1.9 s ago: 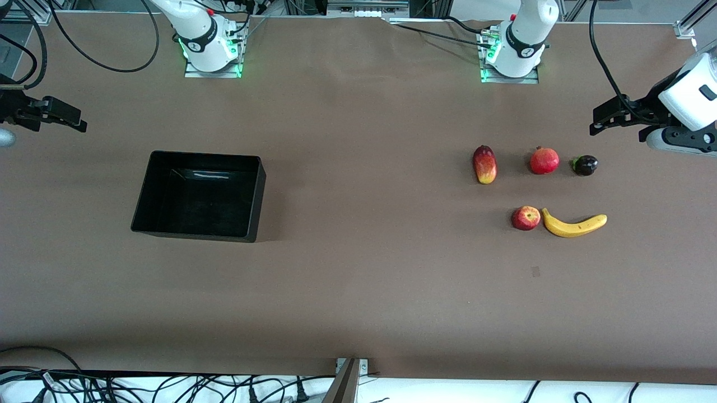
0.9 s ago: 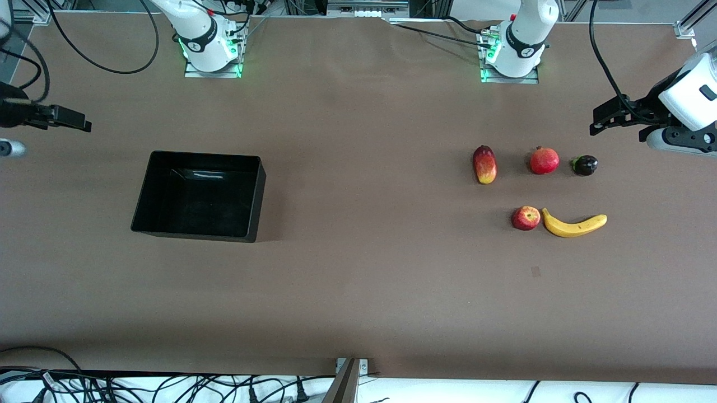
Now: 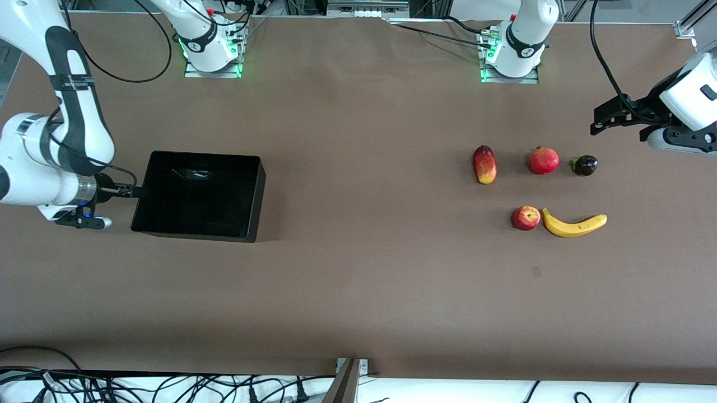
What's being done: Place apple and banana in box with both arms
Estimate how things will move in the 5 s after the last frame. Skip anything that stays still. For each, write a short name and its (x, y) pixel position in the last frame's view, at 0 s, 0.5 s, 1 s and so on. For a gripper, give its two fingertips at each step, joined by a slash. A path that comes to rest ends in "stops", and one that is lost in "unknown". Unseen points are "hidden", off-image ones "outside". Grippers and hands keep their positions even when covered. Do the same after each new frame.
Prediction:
black box: (199, 196) (199, 196) (195, 200) (270, 189) (347, 177) (386, 174) (404, 177) (417, 179) stops
robot's left gripper: (593, 131)/(638, 137) (593, 131)/(638, 137) (593, 131)/(638, 136) (593, 131)/(639, 136) (594, 131)/(639, 136) (595, 131)/(640, 136) (598, 131)/(643, 137) (601, 137)/(646, 142) (584, 164)/(627, 168) (550, 203)/(585, 207) (525, 210)/(555, 223)
robot's right gripper: (119, 188)/(148, 192) (140, 187)/(155, 190) (146, 189)/(148, 190) (172, 191)/(173, 191) (266, 174)/(268, 174) (349, 168)/(351, 168) (356, 171)/(368, 171) (277, 175)/(312, 176) (129, 163)/(169, 169) (79, 147)/(122, 152) (62, 134)/(102, 138)

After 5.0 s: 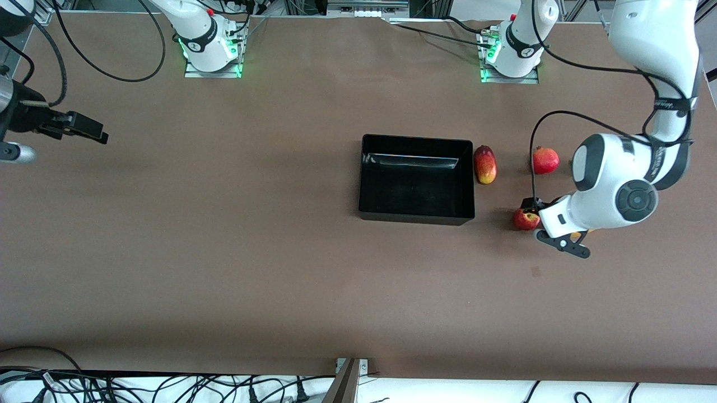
red apple: (527, 218) (527, 218) (527, 218) hidden hidden hidden hidden hidden (392, 170) stops
robot's left gripper: (526, 210)/(556, 222) (513, 210)/(540, 223) (515, 210)/(534, 220) (510, 210)/(530, 221) (431, 175)/(452, 183) (387, 168)/(407, 173) (382, 169)/(401, 172) (380, 166)/(404, 170) (428, 171)/(458, 174) (513, 189)/(541, 201) (562, 206)/(586, 227)

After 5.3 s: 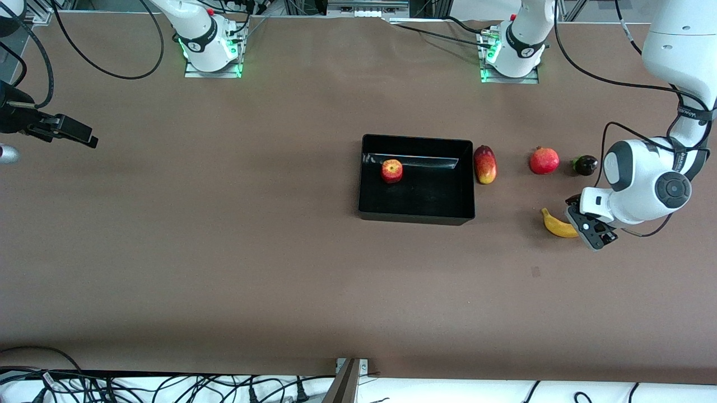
yellow banana: (574, 225) (574, 225) (572, 225) (558, 221) (506, 204) (454, 186) (437, 181) (434, 181) stops
robot's left gripper: (568, 212)/(586, 237) (569, 216)/(582, 242) (571, 226)/(576, 236) (554, 220)/(559, 231) (494, 190)/(501, 200) (447, 172)/(456, 179) (437, 181)/(445, 187) (433, 180)/(441, 187) (433, 180)/(442, 187) (428, 173)/(450, 191) (448, 180)/(476, 198)

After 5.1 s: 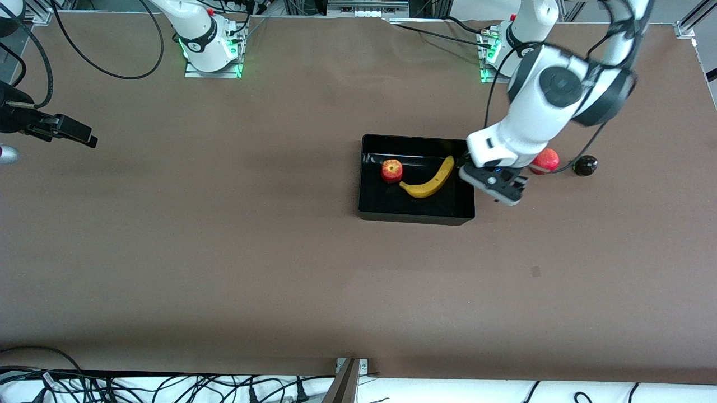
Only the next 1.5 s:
robot's left gripper: (462, 180)/(493, 198) (502, 143)/(540, 161) (557, 122)/(602, 137) (580, 132)/(625, 143)

